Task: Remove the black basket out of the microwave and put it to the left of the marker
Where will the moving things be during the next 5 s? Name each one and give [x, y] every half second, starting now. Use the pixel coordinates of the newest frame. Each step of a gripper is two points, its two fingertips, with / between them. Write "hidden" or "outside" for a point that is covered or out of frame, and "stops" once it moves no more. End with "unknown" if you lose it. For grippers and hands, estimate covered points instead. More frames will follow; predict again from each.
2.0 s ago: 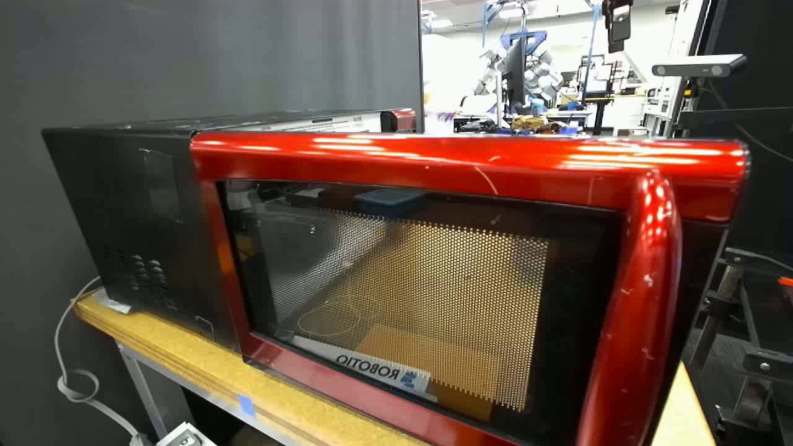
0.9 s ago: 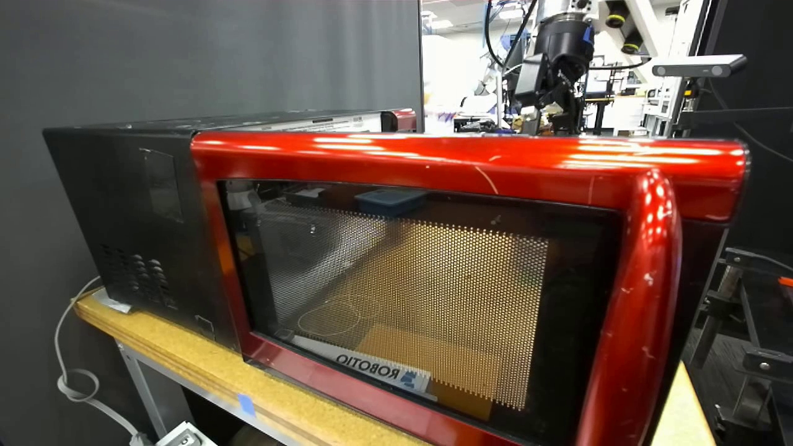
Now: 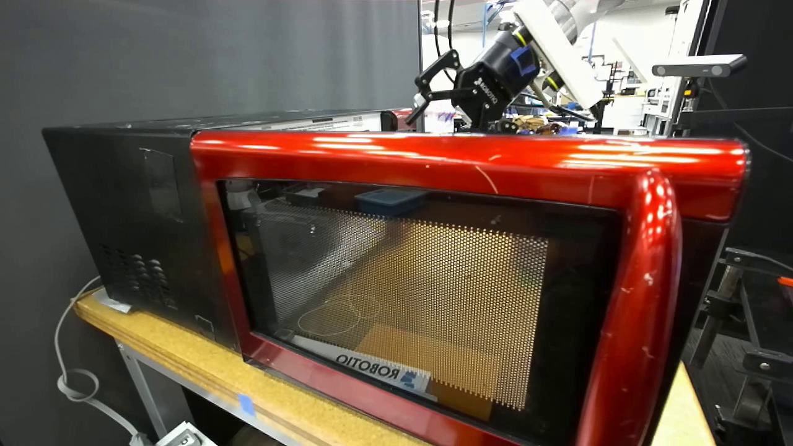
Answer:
robot gripper: [409, 123]/[449, 157] [388, 128]/[425, 163] [377, 148]/[413, 182] [349, 183]/[384, 216] [330, 202]/[363, 234] [318, 216]/[350, 246] [314, 229]/[338, 251] [318, 239]/[328, 249] [323, 241]/[328, 246] [340, 237]/[345, 242] [374, 233]/[379, 238]

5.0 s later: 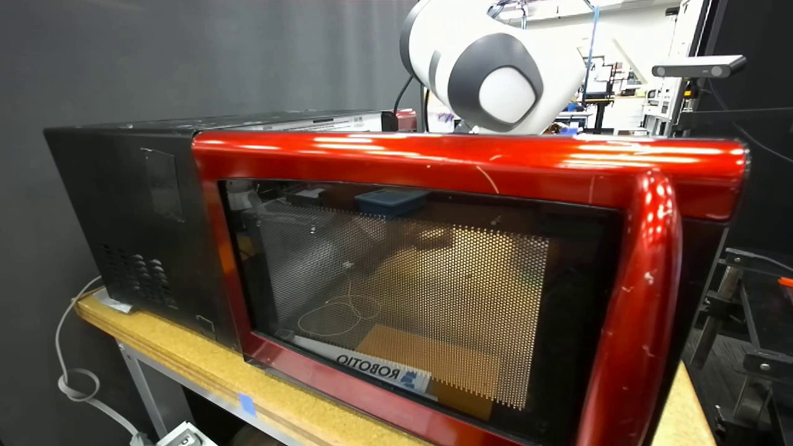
robot gripper: [374, 233]/[379, 238] [443, 232]/[448, 237] [513, 253]/[520, 256] [534, 252]/[541, 255] [538, 235]/[545, 239] [541, 218]/[548, 221] [540, 198]/[546, 200] [507, 156]/[513, 158] [491, 146]/[496, 147] [499, 183]/[504, 185] [501, 211]/[506, 212]

